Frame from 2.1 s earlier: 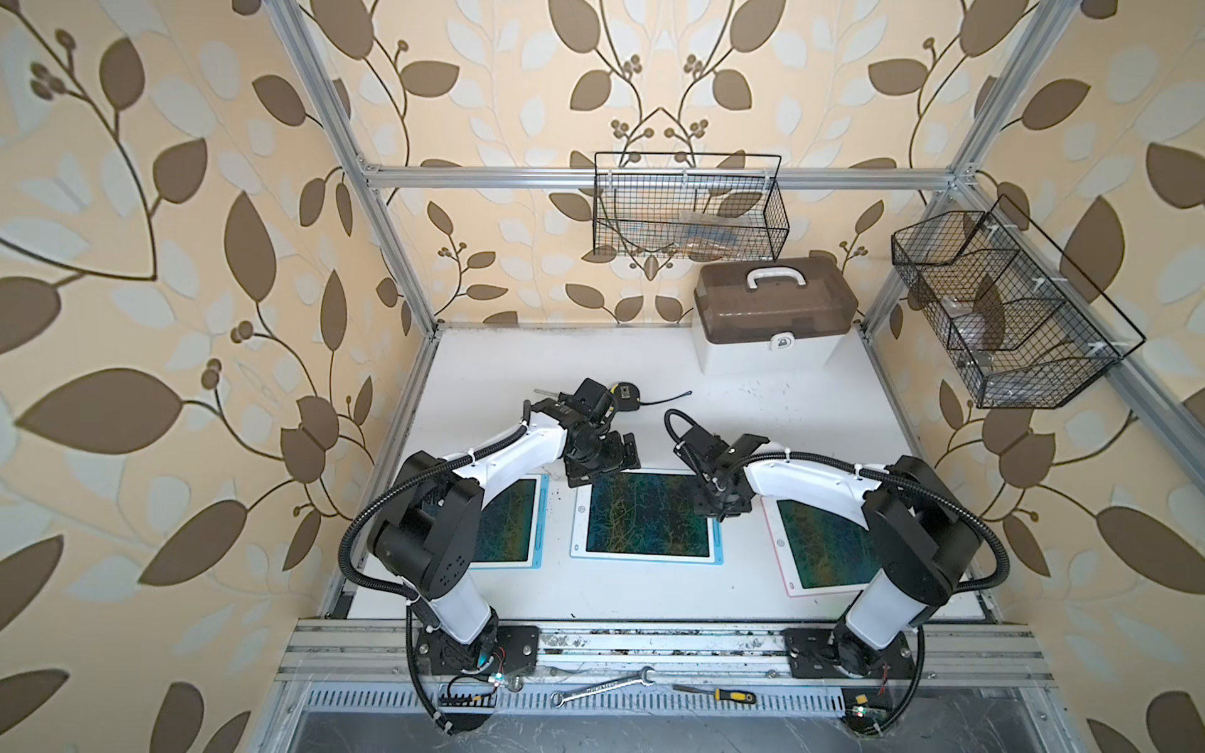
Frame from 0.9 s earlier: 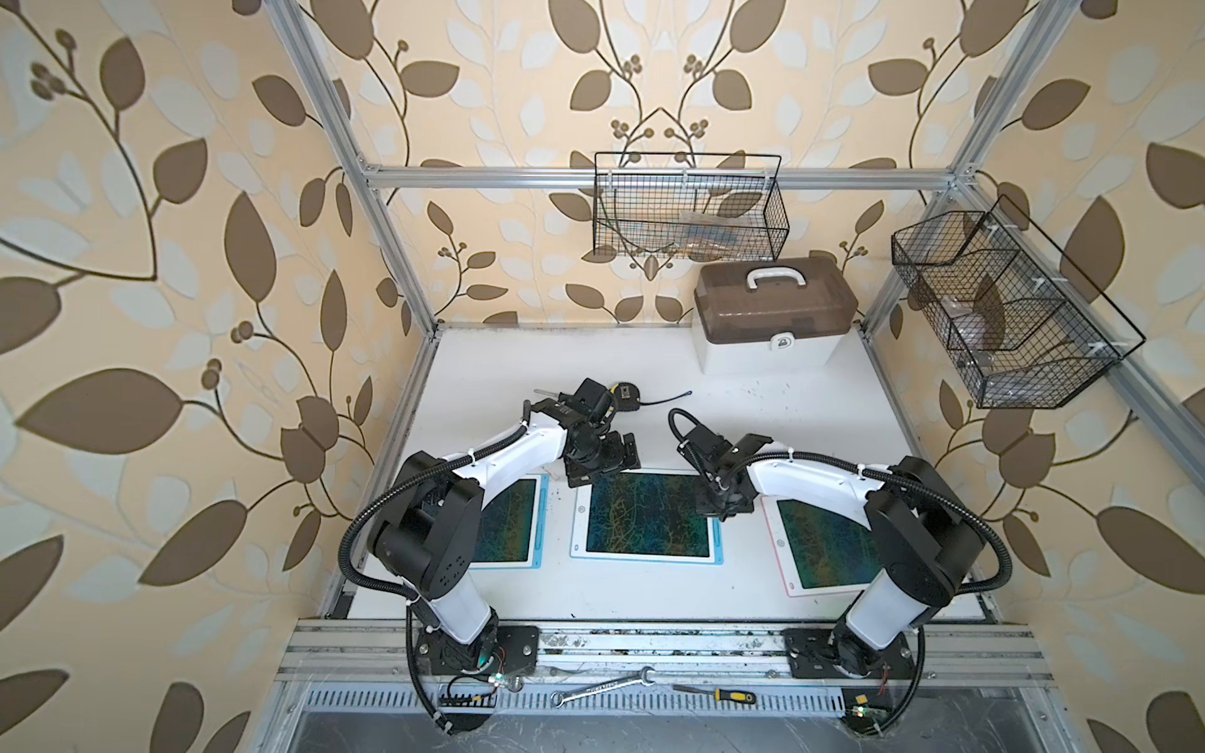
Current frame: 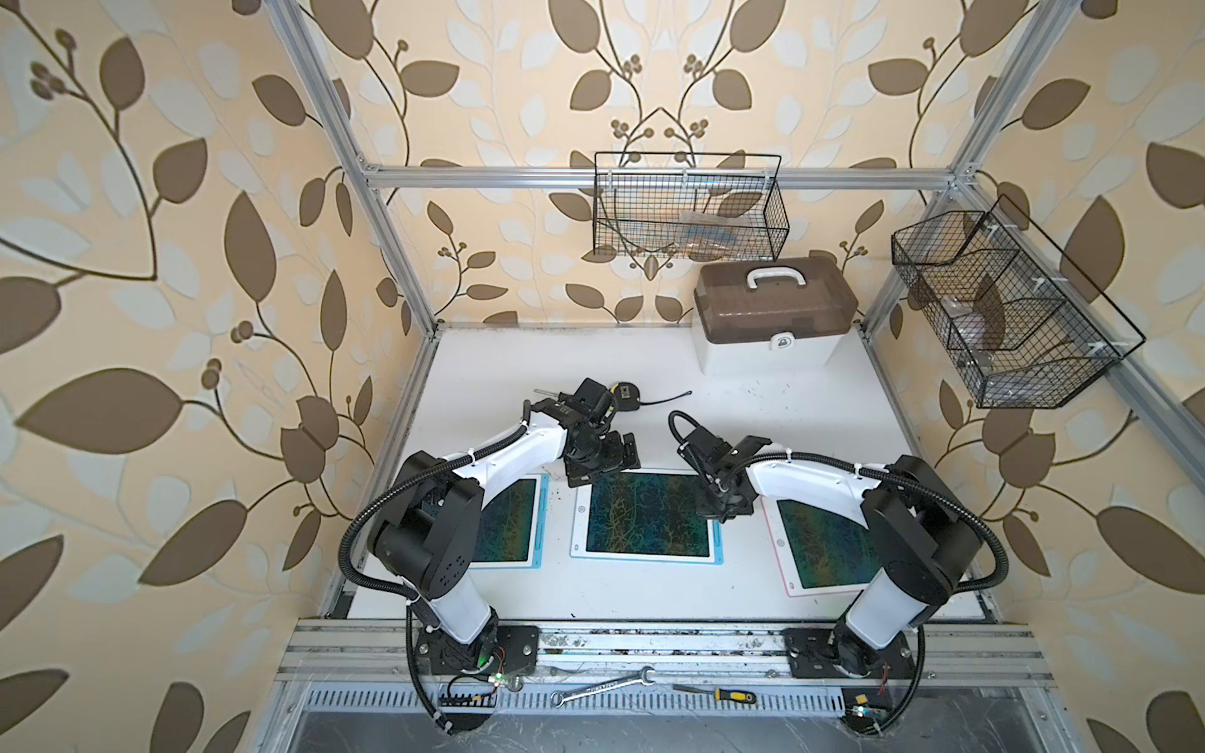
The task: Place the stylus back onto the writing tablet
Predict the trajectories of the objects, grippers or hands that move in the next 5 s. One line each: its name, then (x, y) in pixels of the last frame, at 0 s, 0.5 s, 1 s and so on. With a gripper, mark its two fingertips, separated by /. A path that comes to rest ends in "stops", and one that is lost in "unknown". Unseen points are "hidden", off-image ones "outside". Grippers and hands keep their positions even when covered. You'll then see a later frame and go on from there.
robot's left gripper: (596, 479)/(639, 466) (596, 480)/(639, 466) (596, 480)/(639, 466) (594, 481)/(637, 468) (588, 476)/(631, 463) (587, 454)/(629, 440) (594, 454)/(635, 441) (592, 460)/(633, 447) (590, 465)/(631, 453) (585, 474)/(626, 461) (580, 479)/(622, 466)
robot's right gripper: (714, 511)/(715, 511) (714, 512)/(715, 512) (714, 512)/(715, 512) (714, 511)/(715, 511) (699, 479)/(709, 479) (693, 453)/(705, 454) (685, 463)/(696, 463) (682, 467)/(692, 466) stops

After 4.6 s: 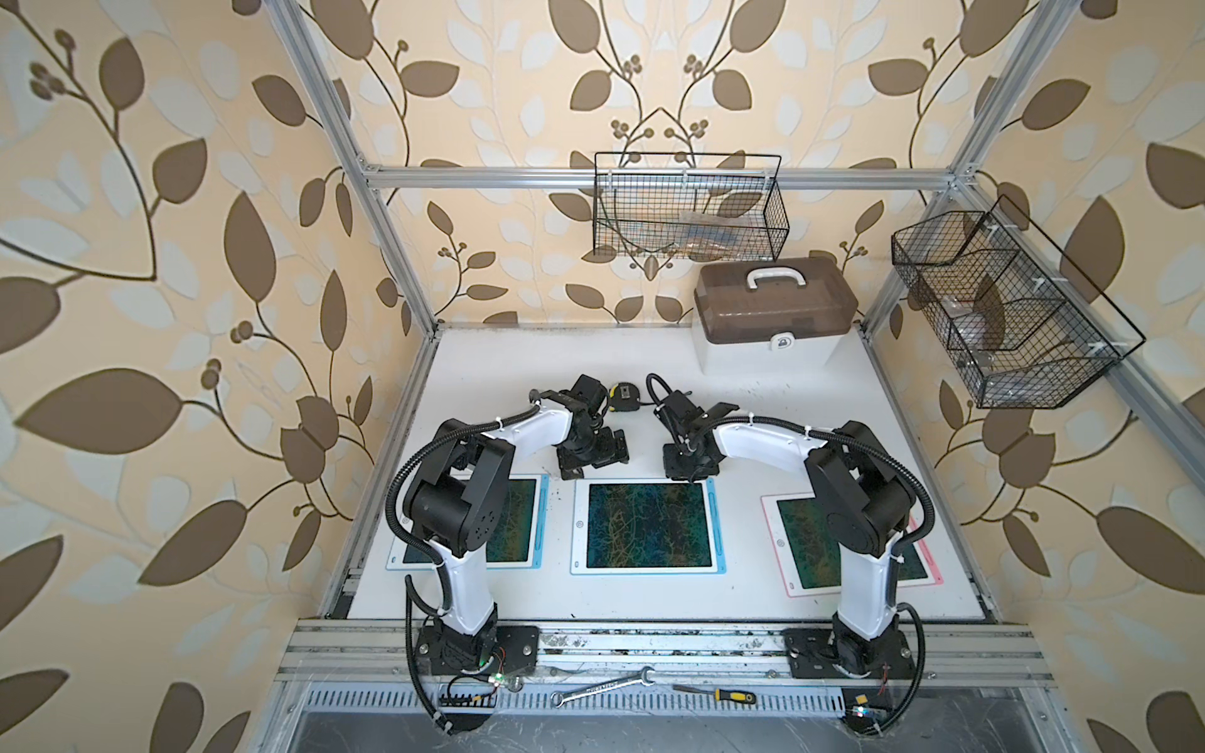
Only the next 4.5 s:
robot's left gripper: (585, 475)/(626, 461) (578, 476)/(620, 464) (562, 454)/(607, 442) (523, 452)/(570, 436) (482, 456)/(528, 434) (451, 449)/(499, 427) (439, 449)/(488, 432) (452, 438)/(499, 428) (466, 441)/(511, 432) (470, 443)/(514, 434)
robot's right gripper: (676, 474)/(686, 474) (681, 463)/(696, 463) (717, 413)/(740, 415) (785, 422)/(828, 437) (849, 431)/(898, 459) (850, 453)/(899, 479) (815, 460)/(868, 470) (805, 457)/(856, 466) (808, 445)/(857, 454) (792, 442)/(840, 448)

